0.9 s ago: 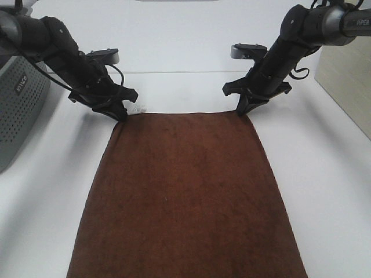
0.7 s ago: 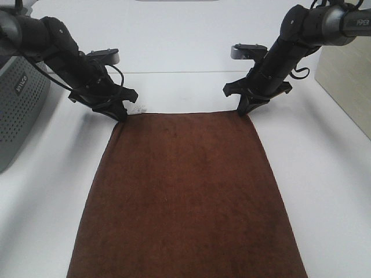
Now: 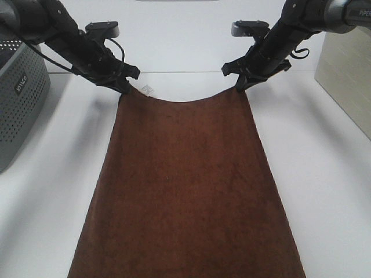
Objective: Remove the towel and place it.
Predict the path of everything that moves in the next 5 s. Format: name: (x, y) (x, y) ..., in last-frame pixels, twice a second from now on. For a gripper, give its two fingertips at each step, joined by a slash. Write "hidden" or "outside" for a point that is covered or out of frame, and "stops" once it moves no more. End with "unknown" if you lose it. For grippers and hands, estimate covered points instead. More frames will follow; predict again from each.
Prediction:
brown towel: (186, 195) (186, 180) (184, 170) (182, 170) (181, 177) (181, 180) (181, 185) stops
left gripper: (125, 94)/(129, 90) (123, 66)/(129, 61) (130, 50)/(134, 45) (131, 55)/(134, 49) (134, 71)/(137, 65) (138, 74)/(141, 68) (137, 75)/(141, 69) (132, 70)/(142, 62) outside outside outside
right gripper: (241, 92)/(236, 88) (240, 58)/(235, 54) (227, 39)/(222, 35) (224, 41)/(221, 37) (222, 61)/(219, 57) (222, 65)/(219, 61) (231, 68)/(220, 61) (233, 63)/(222, 61) outside outside outside

